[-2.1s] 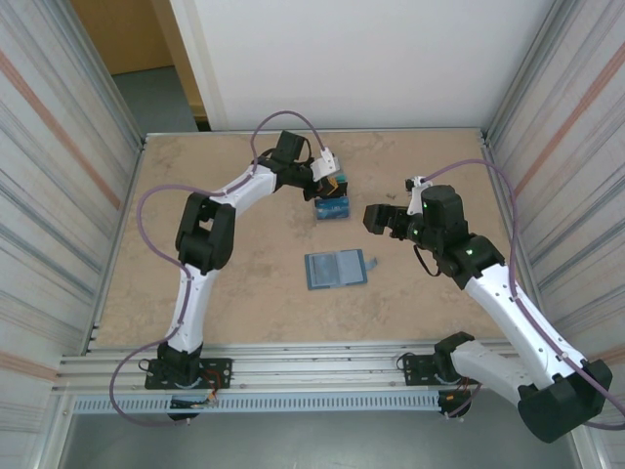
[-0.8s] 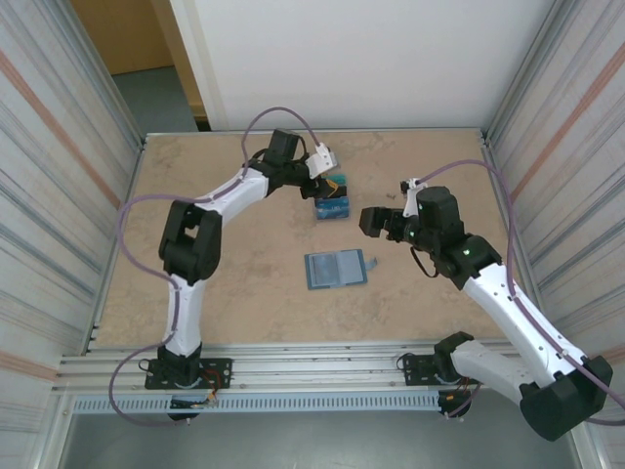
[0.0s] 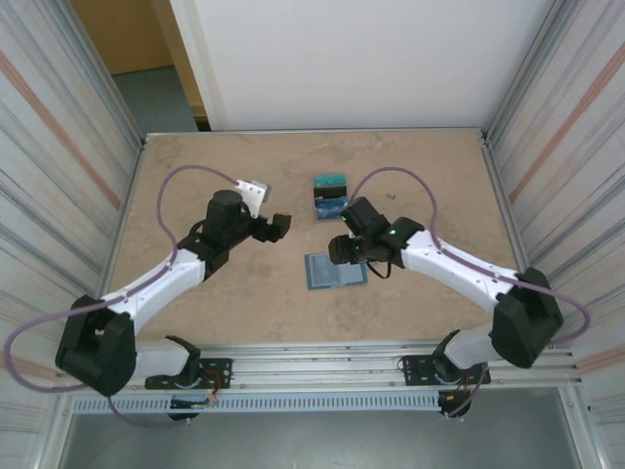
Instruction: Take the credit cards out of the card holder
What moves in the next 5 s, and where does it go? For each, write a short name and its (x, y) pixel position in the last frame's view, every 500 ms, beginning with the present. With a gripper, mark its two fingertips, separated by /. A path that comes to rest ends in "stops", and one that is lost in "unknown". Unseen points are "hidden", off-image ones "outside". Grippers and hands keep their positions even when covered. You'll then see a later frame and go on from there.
robot's left gripper: (255, 200)/(286, 213) (230, 232)/(265, 235) (226, 237)/(261, 238) (227, 237)/(261, 238) (227, 237)/(262, 238) (228, 236)/(263, 238) (248, 238)/(282, 245) (262, 246)/(295, 256) (278, 250)/(308, 261) (282, 254)/(311, 267) (284, 253)/(313, 266)
robot's right gripper: (335, 251)/(354, 249) (315, 270)/(330, 267) (313, 276)/(331, 272) (315, 277)/(330, 273) (322, 273)/(329, 271) (337, 264)/(347, 262) (355, 266)/(365, 265) (353, 258)/(361, 258) (339, 252)/(346, 253) (334, 257)/(341, 259) (333, 263)/(339, 264)

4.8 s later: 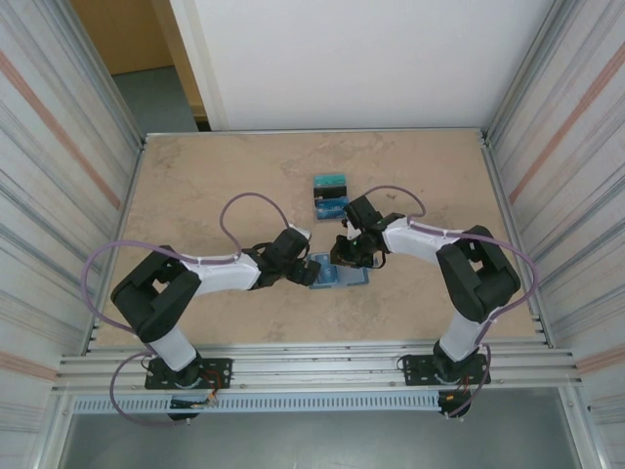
robot's left gripper: (284, 253)/(313, 266) (283, 254)/(312, 267) (283, 253)/(312, 267) (283, 252)/(312, 266) (283, 252)/(313, 266) (283, 251)/(313, 266) (284, 251)/(313, 266) (284, 251)/(313, 266) (284, 250)/(313, 265) (295, 244)/(324, 259) (297, 248)/(325, 264)

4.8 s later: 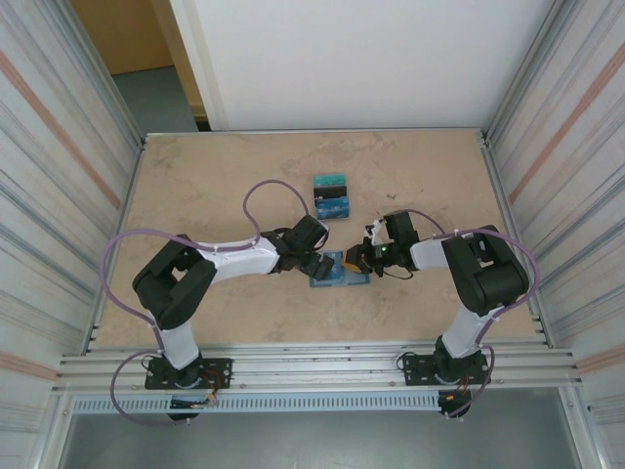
blue credit card: (333, 266) (333, 266) (335, 265) (338, 265) (338, 265) (338, 265) (342, 264) (348, 262) (354, 255) (348, 246) (339, 247)
robot's left gripper: (297, 247)/(325, 263) (296, 248)/(324, 264) (295, 249)/(324, 265) (295, 249)/(323, 265) (302, 242)/(330, 259) (300, 247)/(328, 264) (300, 247)/(328, 265) (300, 248)/(327, 265) (295, 245)/(323, 262) (305, 222)/(331, 242) (313, 222)/(328, 243)
robot's right gripper: (342, 261)/(343, 262) (341, 261)/(342, 262) (344, 260)/(344, 261) (348, 259)/(348, 259) (347, 260)/(347, 260) (346, 259)/(348, 261) (342, 260)/(343, 262) (350, 260)/(350, 261) (360, 253)/(360, 253) (354, 240)/(354, 240) (339, 244)/(340, 243)

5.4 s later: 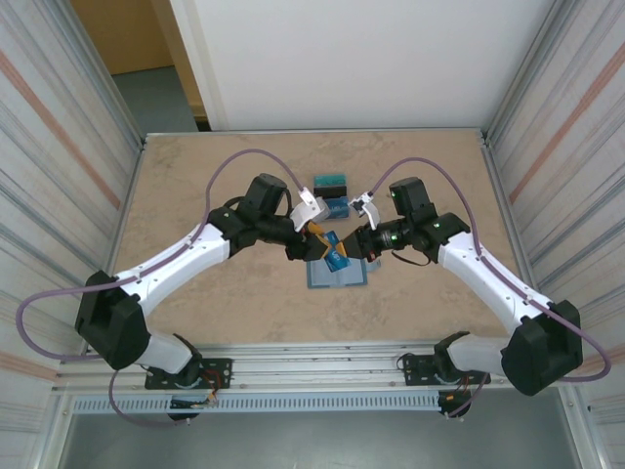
blue credit card: (333, 251) (327, 245) (315, 227) (314, 207) (315, 206) (316, 208) (321, 221) (321, 229) (321, 227) (322, 213) (327, 194)
robot's left gripper: (325, 236)/(330, 248) (330, 247)/(330, 248) (306, 225)/(306, 225) (307, 207)/(308, 207) (309, 205)/(309, 205) (296, 201)/(304, 210) (303, 192)/(312, 213) (324, 213)/(327, 225) (325, 227)/(325, 228) (317, 203)/(317, 204) (328, 190)/(328, 191)
robot's right gripper: (336, 247)/(337, 246) (335, 245)/(339, 241) (341, 233)/(352, 225) (325, 228)/(329, 221) (323, 214)/(324, 212) (325, 217)/(325, 217) (330, 229)/(330, 229) (330, 237)/(330, 236) (330, 239)/(332, 233) (342, 229)/(353, 214) (351, 219)/(370, 204)

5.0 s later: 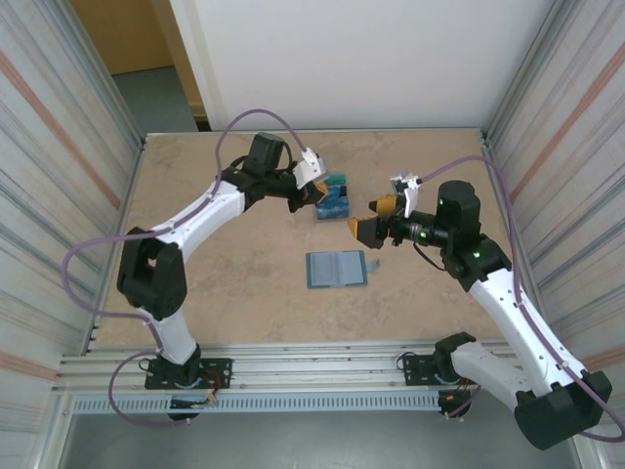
blue credit card: (327, 194) (332, 196) (333, 199) (333, 203) stops
robot's left gripper: (328, 190)/(328, 191) (336, 191)/(336, 192) (339, 193)/(339, 193) (339, 197)/(339, 197) (338, 194)/(340, 200) (322, 176)/(330, 201) (266, 187)/(294, 207) (218, 214)/(254, 216) (216, 223)/(251, 223) stops
robot's right gripper: (351, 219)/(370, 204) (364, 207)/(390, 201) (370, 205)/(398, 204) (373, 206)/(403, 206) (372, 209)/(402, 211) (354, 223)/(382, 223) (326, 249)/(345, 245) (316, 267)/(334, 263) (311, 276)/(334, 269) (313, 276)/(333, 270) (316, 274)/(332, 270)

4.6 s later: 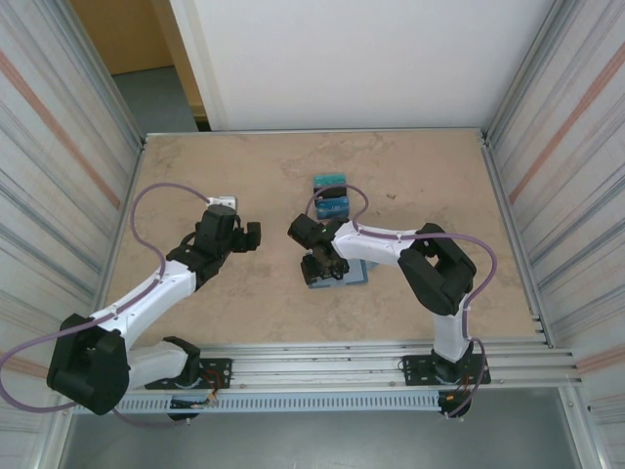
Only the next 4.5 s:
robot's left gripper: (216, 225)/(251, 225) (215, 226)/(250, 226) (214, 225)/(250, 225) (216, 223)/(252, 223) (222, 223)/(257, 223) (243, 236)/(278, 238) (261, 252)/(295, 256) (269, 257)/(302, 262) stops
robot's right gripper: (313, 276)/(333, 270) (318, 274)/(332, 270) (324, 267)/(337, 264) (341, 264)/(355, 261) (354, 262)/(367, 261) (346, 255)/(352, 256) (335, 258)/(343, 259) (331, 258)/(337, 260) (329, 262)/(335, 264) (329, 263)/(334, 264)

